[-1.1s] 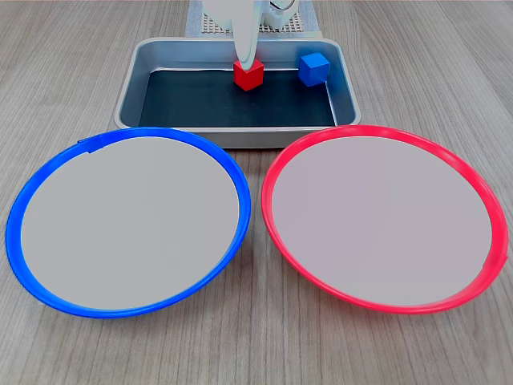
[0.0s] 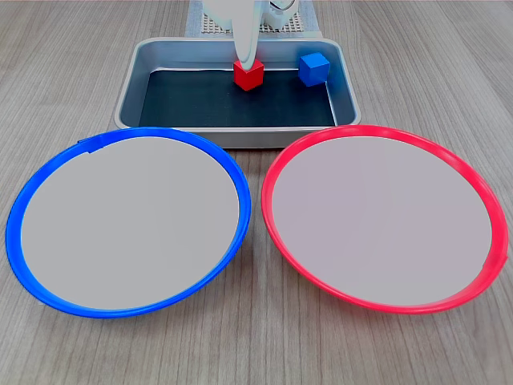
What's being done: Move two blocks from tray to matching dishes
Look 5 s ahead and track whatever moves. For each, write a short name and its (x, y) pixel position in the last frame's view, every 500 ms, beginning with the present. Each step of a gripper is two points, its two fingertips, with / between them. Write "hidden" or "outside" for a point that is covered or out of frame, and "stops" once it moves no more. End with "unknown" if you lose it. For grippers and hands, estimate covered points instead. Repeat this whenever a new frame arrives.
red cube: (248, 74) (248, 74) (248, 74) (288, 104) (336, 142) (373, 231) (381, 245) stops
blue cube: (313, 70) (313, 70) (313, 70) hidden hidden (313, 70) (313, 70) (313, 70) (307, 68) (224, 96) (135, 189)
white robot gripper: (245, 67)/(247, 68) (236, 67)/(250, 73) (227, 67)/(253, 78) (264, 99)/(292, 113) (313, 140)/(340, 155) (289, 87)/(310, 91) (280, 44)/(298, 51) (294, 52)/(320, 65) (293, 61)/(316, 74) (218, 91)/(221, 104) (123, 142)/(110, 154)

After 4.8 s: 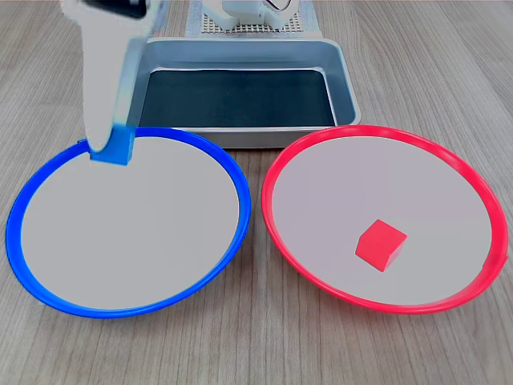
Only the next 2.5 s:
blue cube: (113, 144) (169, 257) (161, 254) stops
white robot gripper: (117, 136)/(97, 150) (133, 151)/(128, 160) (207, 90)/(206, 92) (242, 67)/(241, 66) stops

